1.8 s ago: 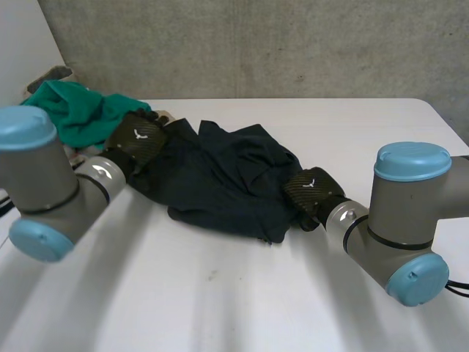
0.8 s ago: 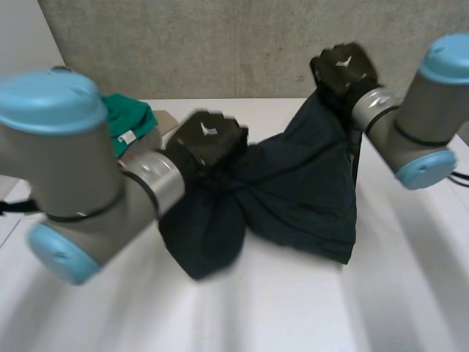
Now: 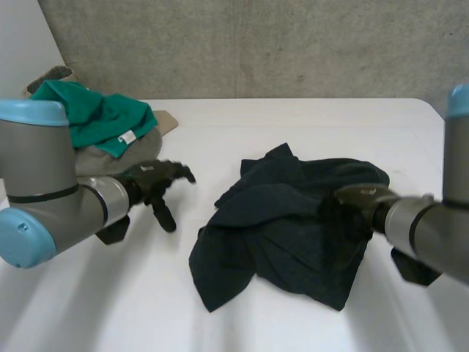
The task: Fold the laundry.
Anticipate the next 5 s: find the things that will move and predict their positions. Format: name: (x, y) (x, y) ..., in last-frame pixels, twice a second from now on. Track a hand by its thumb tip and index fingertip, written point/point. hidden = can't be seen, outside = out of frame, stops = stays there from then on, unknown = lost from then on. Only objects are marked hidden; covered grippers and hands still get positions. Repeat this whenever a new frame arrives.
black shorts: (287, 223) (291, 222) (261, 191) (259, 107) (248, 136) (255, 171) (260, 183) (259, 181) (271, 211) (265, 122) (261, 92)
left five-fingered robot hand: (170, 228)/(193, 180) (199, 232)/(214, 212) (151, 158)/(161, 141) (144, 37)/(155, 25) (147, 122)/(157, 111) (156, 193)/(173, 170) (161, 216)/(180, 191) (157, 215)/(175, 194) (151, 240)/(174, 219) (134, 142)/(149, 122) (128, 120)/(137, 101)
right five-fingered robot hand: (339, 258)/(323, 213) (328, 278)/(318, 251) (370, 187)/(360, 170) (375, 40)/(363, 30) (331, 137)/(317, 120) (337, 219)/(325, 183) (332, 245)/(319, 207) (327, 233)/(312, 208) (357, 258)/(335, 234) (374, 139)/(354, 117) (379, 107)/(360, 86)

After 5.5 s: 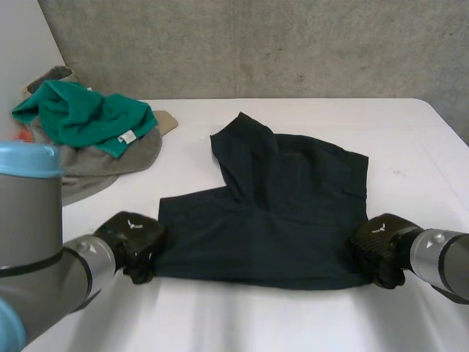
black shorts: (273, 214) (271, 221) (271, 222) (271, 220) (272, 216) (273, 216) (274, 222) (274, 227) (260, 147) (241, 93) (248, 221)
left five-fingered robot hand: (142, 279)/(160, 259) (190, 177)/(224, 137) (227, 174)/(251, 146) (213, 177)/(252, 145) (195, 243)/(227, 208) (183, 286)/(207, 251) (177, 264)/(201, 234) (170, 243)/(194, 218) (166, 230)/(191, 208) outside (158, 278)/(183, 246)
right five-fingered robot hand: (383, 283)/(354, 260) (371, 283)/(346, 260) (370, 280)/(347, 257) (371, 273)/(347, 251) (365, 255)/(347, 233) (363, 240)/(348, 218) (368, 235)/(350, 211) (373, 230)/(353, 205) (377, 227)/(354, 202) outside (359, 281)/(333, 256)

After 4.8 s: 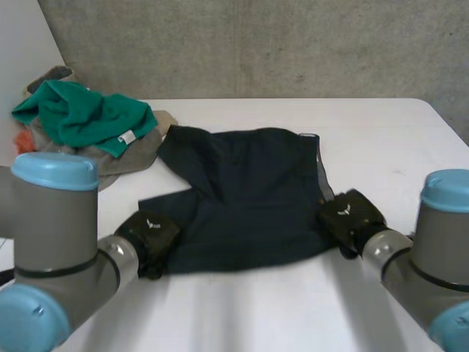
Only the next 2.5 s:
black shorts: (244, 200) (252, 242) (248, 244) (243, 242) (241, 237) (245, 224)
left five-fingered robot hand: (154, 276)/(173, 252) (165, 264)/(193, 227) (168, 198)/(188, 182) (145, 206)/(163, 187) (145, 240)/(170, 204) (169, 326)/(200, 287)
right five-fingered robot hand: (347, 254)/(325, 229) (370, 308)/(340, 282) (360, 306)/(332, 282) (359, 304)/(329, 279) (357, 285)/(332, 260) (359, 253)/(348, 231)

